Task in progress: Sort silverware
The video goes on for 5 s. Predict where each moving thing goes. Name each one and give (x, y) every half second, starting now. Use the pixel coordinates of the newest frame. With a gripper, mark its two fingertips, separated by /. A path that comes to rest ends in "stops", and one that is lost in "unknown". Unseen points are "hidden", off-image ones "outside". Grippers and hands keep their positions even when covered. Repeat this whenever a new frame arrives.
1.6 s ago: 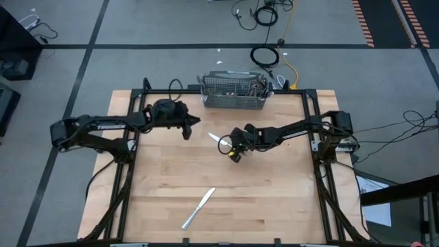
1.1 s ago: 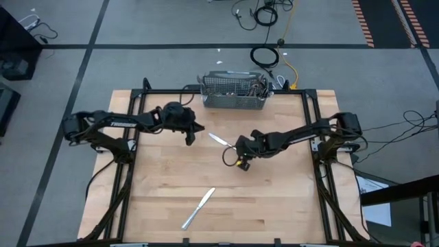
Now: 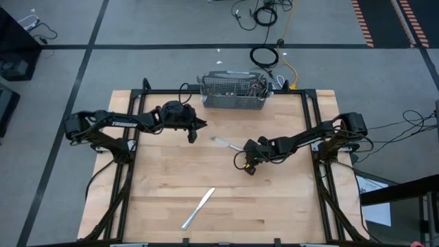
robot's left gripper: (207, 123)/(208, 124) (216, 126)/(217, 130) (218, 126)/(219, 130) (218, 126)/(219, 129) (212, 132)/(213, 137) (209, 135)/(208, 145) (211, 140)/(210, 148) (211, 140)/(211, 140) (204, 132)/(204, 137) (209, 130)/(207, 140) (209, 140)/(208, 144)
robot's right gripper: (250, 158)/(250, 158) (247, 158)/(247, 158) (253, 143)/(253, 143) (248, 151)/(248, 151) (248, 153)/(248, 153) stops

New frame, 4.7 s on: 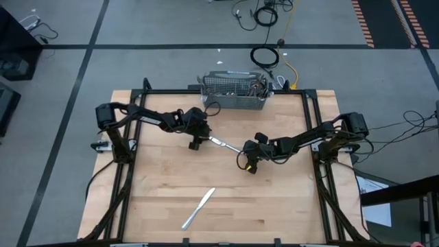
robot's left gripper: (209, 135)/(206, 143) (208, 143)/(208, 144) (206, 133)/(206, 136) (204, 136)/(201, 145) (207, 140)/(204, 149) (208, 146)/(206, 152) (208, 147)/(207, 149) (208, 145)/(208, 145) (209, 144)/(209, 144) (215, 141)/(215, 141) (211, 141)/(211, 141)
robot's right gripper: (247, 155)/(247, 155) (247, 156)/(247, 156) (247, 156)/(247, 156) (248, 158)/(248, 158) (248, 158)/(248, 158) (248, 158)/(248, 158) (248, 158)/(248, 158) (249, 156)/(249, 156) (241, 150)/(242, 149) (232, 143)/(234, 135) (234, 150)/(235, 142)

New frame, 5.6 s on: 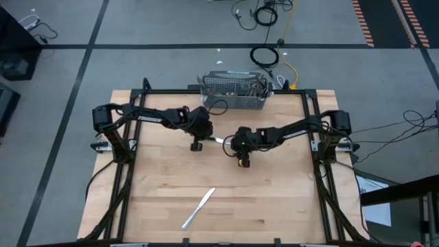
robot's left gripper: (210, 137)/(209, 138) (206, 131)/(206, 132) (204, 129)/(204, 130) (201, 128)/(201, 129) (201, 123)/(201, 124) (198, 132)/(198, 133) (198, 140)/(198, 141) (195, 139)/(201, 138) (202, 142)/(208, 140) (201, 147)/(207, 146) (199, 148)/(205, 147)
robot's right gripper: (233, 154)/(234, 147) (237, 149)/(237, 143) (243, 152)/(243, 149) (242, 149)/(242, 149) (241, 144)/(241, 144) stops

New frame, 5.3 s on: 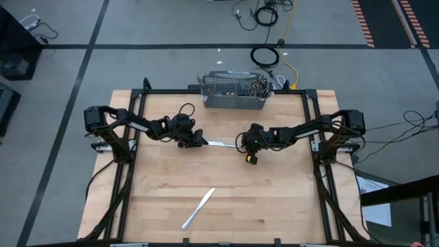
robot's left gripper: (199, 147)/(205, 145) (202, 143)/(208, 141) (204, 141)/(206, 141) (203, 137)/(204, 136) (200, 139)/(205, 136) (205, 136)/(210, 133) (209, 132)/(209, 132) (209, 129)/(209, 129) (207, 134)/(209, 134) stops

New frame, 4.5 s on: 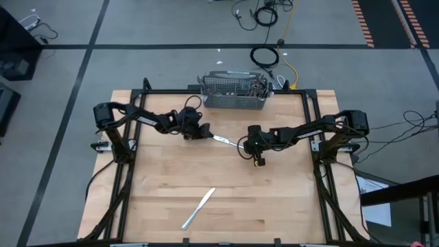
robot's left gripper: (206, 138)/(212, 137) (207, 136)/(212, 135) (209, 139)/(210, 139) (208, 139)/(212, 138) (205, 142)/(209, 141) (201, 140)/(206, 140) (205, 143)/(209, 144) (204, 150)/(209, 150) stops
robot's right gripper: (248, 150)/(248, 150) (248, 150)/(248, 150) (248, 150)/(248, 150) (248, 150)/(248, 150) (248, 150)/(248, 150) (248, 150)/(248, 150) (248, 150)/(248, 150) (247, 151)/(247, 151) (247, 150)/(247, 150) (241, 144)/(241, 144) (243, 150)/(243, 149)

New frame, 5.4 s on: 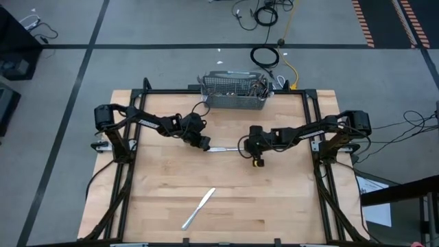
silver table knife: (228, 150) (228, 150) (228, 150) (228, 150) (228, 152) (227, 153) (225, 154) (218, 157) stops
robot's left gripper: (206, 148)/(207, 148) (205, 149)/(206, 150) (199, 153)/(203, 154) (199, 156)/(204, 156) (202, 160)/(207, 162) (202, 161)/(205, 162) (199, 158)/(203, 159) (196, 157)/(199, 160) (191, 154)/(194, 156) (169, 153)/(173, 154) (177, 154)/(181, 152)
robot's right gripper: (245, 149)/(245, 148) (248, 150)/(248, 149) (247, 150)/(247, 149) (245, 149)/(245, 148) (245, 148)/(245, 147) (246, 148)/(246, 148) (244, 151)/(244, 150) (235, 150)/(235, 150) stops

